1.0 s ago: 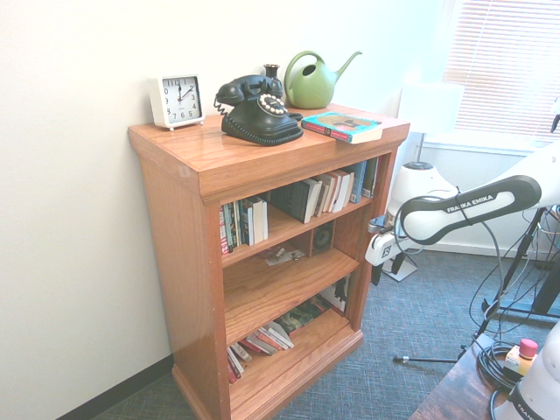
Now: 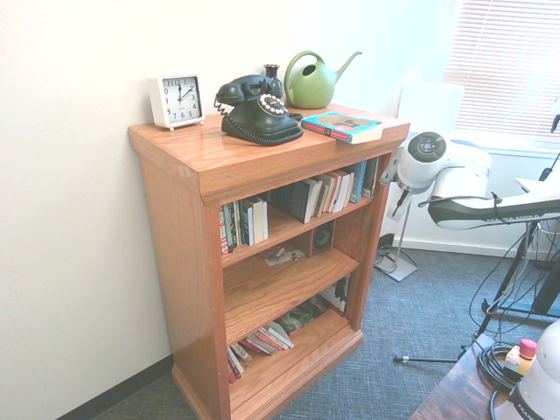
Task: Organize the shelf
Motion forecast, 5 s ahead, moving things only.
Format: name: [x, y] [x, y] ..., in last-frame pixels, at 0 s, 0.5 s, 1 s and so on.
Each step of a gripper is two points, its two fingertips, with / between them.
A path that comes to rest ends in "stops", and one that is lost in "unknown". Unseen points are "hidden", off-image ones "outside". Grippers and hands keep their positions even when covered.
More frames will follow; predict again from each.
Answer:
teal and red book: [341, 127] [341, 127] [341, 127] [341, 127] [341, 127] [341, 127] [341, 127] [355, 121] [373, 114] [387, 115] [390, 147]
robot gripper: [408, 167]/[390, 194] [392, 144]/[381, 175] [376, 129]/[370, 162] [364, 128]/[360, 161] [359, 120]/[355, 154] [356, 118]/[353, 152] [355, 127]/[353, 143] [370, 124]/[367, 135] [389, 117]/[384, 128] [405, 118]/[399, 129] [410, 151]/[403, 160]

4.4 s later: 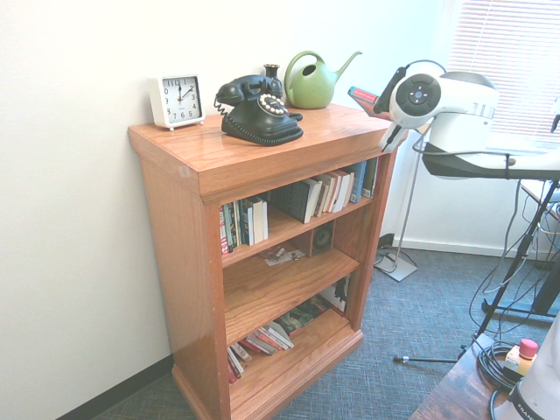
teal and red book: [387, 108] [390, 141] [393, 173] [377, 195] [350, 211] [327, 220] [312, 226] [302, 221] [292, 218] [284, 216] [277, 214]
robot gripper: [404, 112]/[398, 123] [409, 144]/[402, 154] [414, 176]/[406, 185] [399, 199]/[391, 207] [370, 216]/[362, 224] [347, 223]/[338, 231] [331, 225]/[322, 232] [318, 220]/[310, 227] [307, 220]/[299, 226] [298, 219]/[290, 225] [289, 215]/[282, 221]

